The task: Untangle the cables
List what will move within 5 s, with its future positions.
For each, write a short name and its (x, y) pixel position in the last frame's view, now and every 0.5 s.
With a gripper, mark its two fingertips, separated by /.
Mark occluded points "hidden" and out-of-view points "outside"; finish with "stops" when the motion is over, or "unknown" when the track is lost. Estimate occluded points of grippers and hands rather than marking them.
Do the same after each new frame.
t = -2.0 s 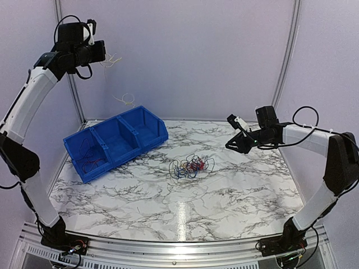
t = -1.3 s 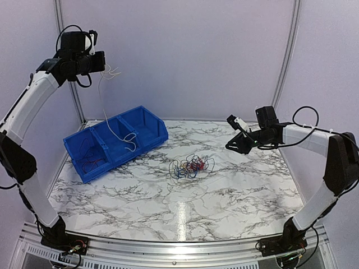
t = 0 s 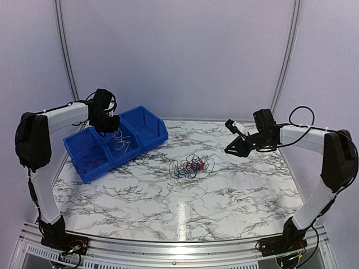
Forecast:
blue cable: (184, 170) (184, 170) (184, 170) (184, 170) (183, 170) (181, 171) (179, 171) (176, 169) (157, 155) (103, 112) (103, 123)
yellow cable: (188, 166) (188, 166) (188, 166) (188, 166) (188, 166) (188, 166) (188, 166) (187, 166) (184, 163) (175, 144) (176, 151)
tangled bundle of cables: (192, 166) (192, 166) (192, 166) (192, 166) (192, 166) (193, 166) (193, 166) (196, 166) (202, 165) (207, 165) (211, 164)
robot's left gripper: (115, 129)/(115, 129) (109, 130)/(116, 129) (147, 120)/(156, 123) (163, 165)/(171, 168) (171, 166)/(172, 166) (165, 166)/(165, 166) (162, 170)/(162, 170) (158, 171)/(158, 171) (130, 139)/(130, 139) (51, 80)/(51, 80) (79, 105)/(79, 105)
robot's right gripper: (225, 151)/(228, 148) (225, 152)/(228, 149) (225, 152)/(227, 149) (220, 156)/(222, 153) (218, 158)/(221, 154) (193, 158)/(197, 149) (174, 172)/(178, 162) (175, 170)/(179, 164) (183, 163)/(186, 161) (189, 158)/(190, 156) (192, 156)/(192, 156)

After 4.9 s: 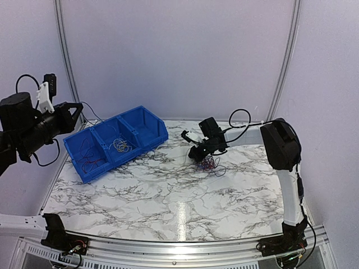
blue cable: (109, 128) (59, 87) (55, 82) (16, 58) (58, 86) (134, 160) (156, 180) (156, 180) (159, 179) (163, 178) (168, 177)
yellow cable: (181, 157) (147, 111) (146, 152) (165, 173) (173, 178) stops
robot's left gripper: (81, 106)/(81, 106) (7, 57)/(7, 57) (32, 59)/(32, 58) outside (40, 66)/(40, 66) (125, 138)/(125, 138) (136, 146)/(136, 146) (137, 144)/(137, 144) (124, 165)/(130, 165) (159, 203)/(167, 205) (168, 208)/(173, 209)
robot's right gripper: (191, 156)/(191, 156) (201, 153)/(201, 153) (202, 153)/(202, 153) (202, 153)/(202, 153) (203, 154)/(210, 149) (209, 147)/(213, 139) (172, 166)/(174, 155) (160, 170)/(160, 168) (169, 158)/(169, 158) (177, 161)/(177, 160) (177, 158)/(178, 158)

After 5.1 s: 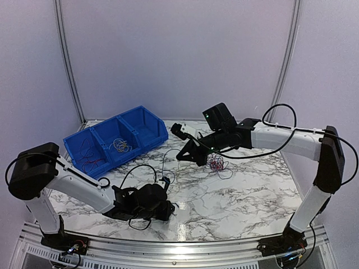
blue cable: (169, 177) (178, 155) (178, 143) (168, 139) (153, 130) (143, 118) (136, 106) (137, 115) (142, 125) (144, 130) (144, 132)
robot's left gripper: (170, 208)/(174, 209) (154, 192)/(154, 192) (99, 164)/(99, 164) (88, 161)/(88, 161) (87, 98)/(88, 98) (102, 66)/(102, 66) (112, 55)/(112, 55) (119, 71)/(119, 71) (127, 95)/(127, 95) (133, 111)/(139, 110) (133, 114)/(142, 110)
robot's right gripper: (178, 158)/(178, 158) (209, 130)/(209, 130) (252, 125)/(252, 125) (246, 134)/(246, 134) (209, 131)/(209, 131) (164, 122)/(164, 122) (154, 122)/(158, 118) (181, 136)/(188, 125) (215, 161)/(220, 149) (218, 159)/(224, 148) (218, 160)/(223, 148)

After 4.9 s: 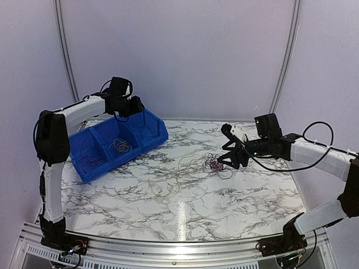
robot's left gripper: (134, 112)/(142, 108) (144, 114)/(157, 116) (165, 139)/(177, 142) (169, 138)/(178, 139) (173, 139)/(173, 139) (156, 100)/(156, 100) (130, 114)/(138, 114) (120, 115)/(130, 113) (122, 122)/(130, 120) (123, 122)/(131, 120) (123, 118)/(132, 116)
robot's right gripper: (218, 160)/(223, 148) (219, 161)/(223, 149) (219, 161)/(223, 150) (219, 161)/(223, 150) (219, 161)/(223, 151) (219, 162)/(223, 152) (218, 163)/(223, 153) (218, 165)/(222, 155) stops

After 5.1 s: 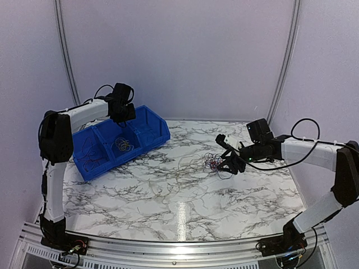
yellow cable: (173, 178) (173, 178) (173, 178) (173, 178) (173, 178) (173, 178) (173, 178) (173, 178) (173, 178) (170, 174) (163, 175)
robot's left gripper: (124, 117)/(132, 115) (126, 119)/(135, 117) (137, 120)/(146, 118) (124, 98)/(144, 98) (122, 105)/(145, 110) (117, 133)/(133, 133) (134, 177)/(143, 174) (145, 184)/(153, 180) (152, 179)/(152, 179) (137, 158)/(137, 158) (125, 168)/(125, 168)
robot's right gripper: (218, 168)/(222, 157) (218, 168)/(222, 158) (218, 169)/(222, 159) (218, 170)/(222, 160) (221, 152)/(226, 141) (206, 160)/(210, 150) (205, 169)/(208, 158) (207, 170)/(209, 159) (207, 169)/(209, 159) (197, 153)/(202, 145) (184, 165)/(189, 159)

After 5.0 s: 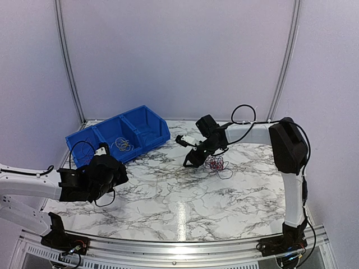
yellow cable: (162, 175) (161, 175) (134, 146) (106, 125) (93, 121) (110, 130) (116, 127) (121, 134) (122, 141) stops
robot's left gripper: (124, 168)/(124, 168) (123, 167)/(124, 167) (80, 111)/(80, 111) (53, 80)/(53, 80) (55, 70)/(55, 70) (69, 45)/(69, 45) (88, 43)/(88, 43) (94, 72)/(95, 72) (104, 101)/(105, 101) (110, 117)/(110, 117) (103, 117)/(111, 116)
robot's right gripper: (184, 166)/(189, 160) (186, 170)/(188, 167) (183, 166)/(184, 166) (185, 167)/(189, 163) (195, 166)/(199, 163) (201, 142)/(204, 135) (221, 156)/(225, 145) (219, 155)/(224, 145) (215, 165)/(219, 155) (213, 168)/(216, 158) (211, 169)/(214, 159)

